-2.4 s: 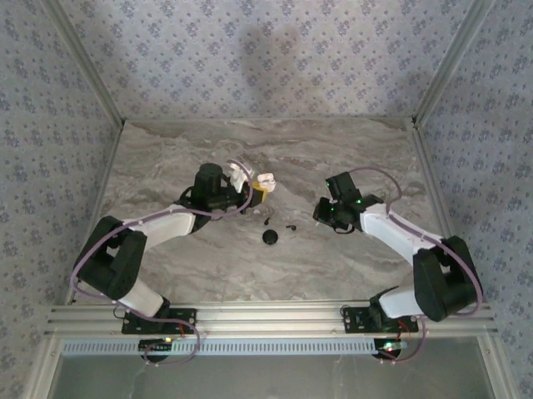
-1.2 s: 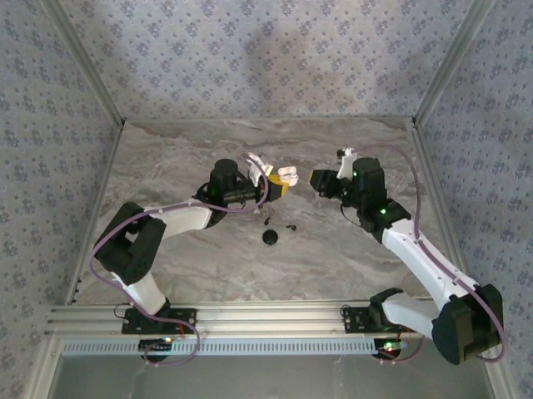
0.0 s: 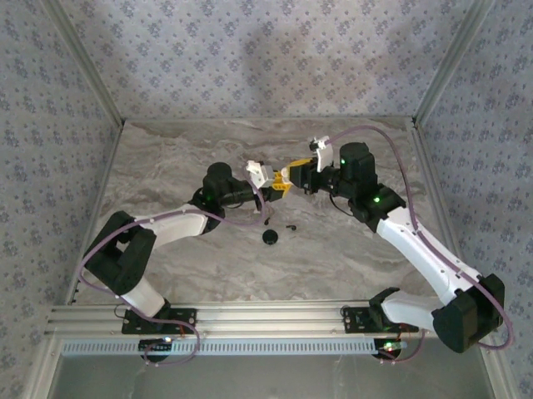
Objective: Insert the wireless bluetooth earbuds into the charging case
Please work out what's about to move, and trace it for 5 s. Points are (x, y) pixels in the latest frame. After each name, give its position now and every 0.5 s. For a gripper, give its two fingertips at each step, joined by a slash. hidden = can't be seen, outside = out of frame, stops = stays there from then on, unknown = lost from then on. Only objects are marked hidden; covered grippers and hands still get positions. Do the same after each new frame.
robot's right gripper: (287, 168)/(291, 166) (289, 165)/(293, 162) (299, 164)/(304, 161) (298, 165)/(302, 162) (294, 167)/(299, 164) (284, 162)/(288, 159) (282, 165)/(286, 162) (281, 164)/(285, 161) (281, 163)/(285, 160) (280, 163)/(284, 160) (280, 168)/(284, 164)

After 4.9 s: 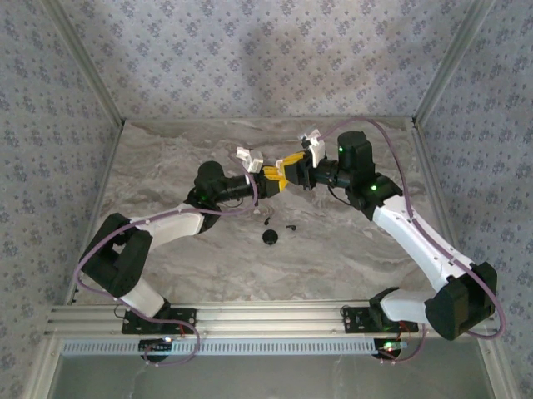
white earbud: (281, 169) (282, 170) (283, 172) hidden hidden (288, 175) stops
robot's right gripper: (280, 167)/(284, 163) (282, 168)/(285, 164) (283, 171)/(286, 166) (283, 172)/(287, 166) (284, 172)/(290, 162) (294, 170)/(307, 157) (294, 178)/(312, 166) (294, 177)/(312, 165) (297, 173)/(316, 163) (290, 177)/(308, 165) (286, 178)/(303, 165)

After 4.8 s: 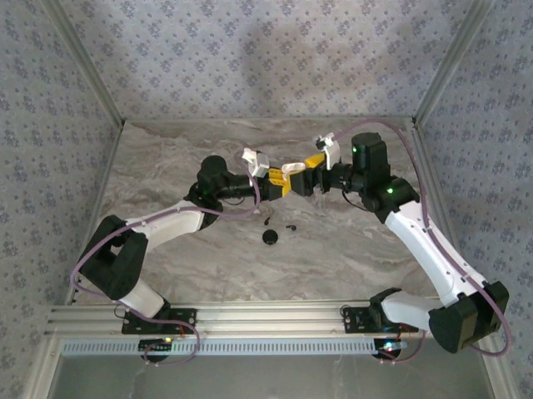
white charging case: (293, 171) (293, 171) (293, 171) (292, 170) (292, 170) (292, 170) (293, 175) (294, 184) (295, 187) (296, 183) (303, 169)
white earbud: (288, 175) (288, 175) (288, 174) (288, 174) (287, 174) (288, 174) (289, 178) (290, 188) (291, 190) hidden hidden
robot's left gripper: (291, 179)/(292, 183) (291, 179)/(292, 183) (290, 178)/(291, 182) (290, 178)/(291, 182) (290, 178)/(291, 182) (290, 178)/(291, 182) (291, 181)/(291, 185) (291, 191)/(292, 196) (291, 192)/(291, 197) (291, 186)/(291, 191) (298, 169)/(300, 170)
robot's right gripper: (287, 176)/(305, 164) (288, 177)/(307, 167) (296, 170)/(315, 160) (291, 172)/(308, 162) (289, 171)/(306, 161) (291, 173)/(308, 164) (296, 171)/(312, 161) (302, 189)/(311, 164) (296, 201)/(299, 180) (304, 204)/(305, 187) (321, 178)/(333, 174)

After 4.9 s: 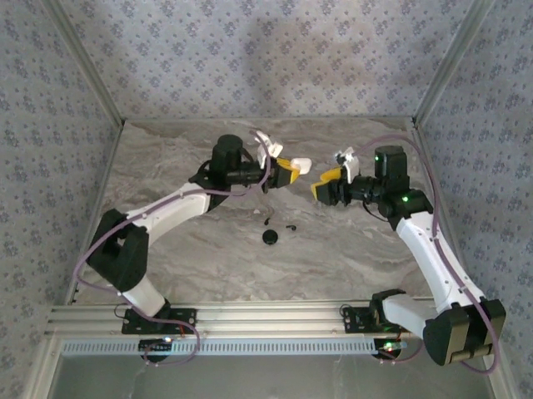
white charging case: (301, 165) (311, 183) (326, 209) (326, 208) (326, 207) (326, 207) (326, 207) hidden hidden hidden hidden
robot's left gripper: (296, 170)/(298, 172) (308, 186)/(311, 185) (323, 210)/(326, 209) (321, 212)/(328, 209) (306, 209)/(318, 206) (254, 189)/(270, 186) (194, 209)/(210, 200) (195, 219)/(211, 210) stops
robot's right gripper: (312, 187)/(321, 178) (350, 181)/(362, 188) (354, 189)/(365, 197) (353, 190)/(365, 199) (348, 189)/(361, 198) (308, 204)/(325, 206) (271, 218)/(289, 214) (264, 237)/(284, 230) (264, 240)/(284, 233) (262, 239)/(280, 234) (263, 239)/(278, 235)

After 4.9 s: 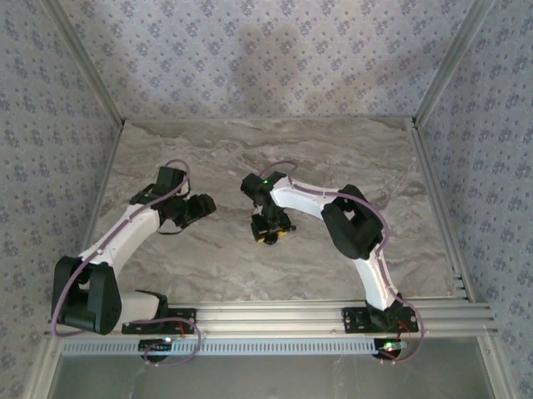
round black charging case: (270, 237) (273, 238) hidden hidden hidden (270, 195) (269, 195) (268, 193) (264, 191) (264, 196) (265, 198)
robot's left gripper: (198, 217)/(212, 209) (199, 212)/(213, 205) (219, 193)/(232, 195) (242, 189)/(252, 200) (258, 197)/(266, 211) (262, 192)/(270, 206) (265, 195)/(269, 202) (265, 196)/(268, 201) (258, 190)/(260, 194) (262, 199)/(263, 204) (263, 200)/(263, 204)
robot's right gripper: (263, 239)/(278, 235) (267, 237)/(280, 235) (274, 209)/(286, 210) (275, 196)/(284, 198) (269, 189)/(276, 189) (265, 193)/(272, 193) (263, 194)/(271, 193) (265, 193)/(277, 190) (282, 196)/(291, 181) (280, 204)/(282, 185) (273, 204)/(271, 188)

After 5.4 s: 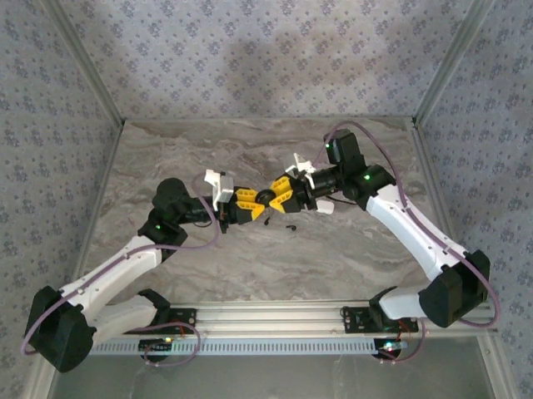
round black charging case: (266, 198) (271, 195) (268, 211) (267, 212) (265, 213) (264, 214) (263, 213) (263, 212) stops
robot's left gripper: (263, 200)/(263, 205) (259, 195)/(262, 212) (261, 208)/(264, 225) (263, 212)/(264, 222) (263, 214)/(263, 220) (263, 215)/(263, 220) (262, 214)/(262, 219) (262, 210)/(264, 222) (262, 209)/(264, 220) stops
robot's right gripper: (271, 204)/(269, 196) (277, 199)/(277, 195) (275, 213)/(275, 209) (271, 216)/(271, 212) (271, 217)/(270, 210) (268, 216)/(268, 204) (267, 215)/(267, 207) (268, 213)/(268, 206) (268, 213)/(268, 206) (268, 211)/(268, 205) (268, 213)/(268, 199)

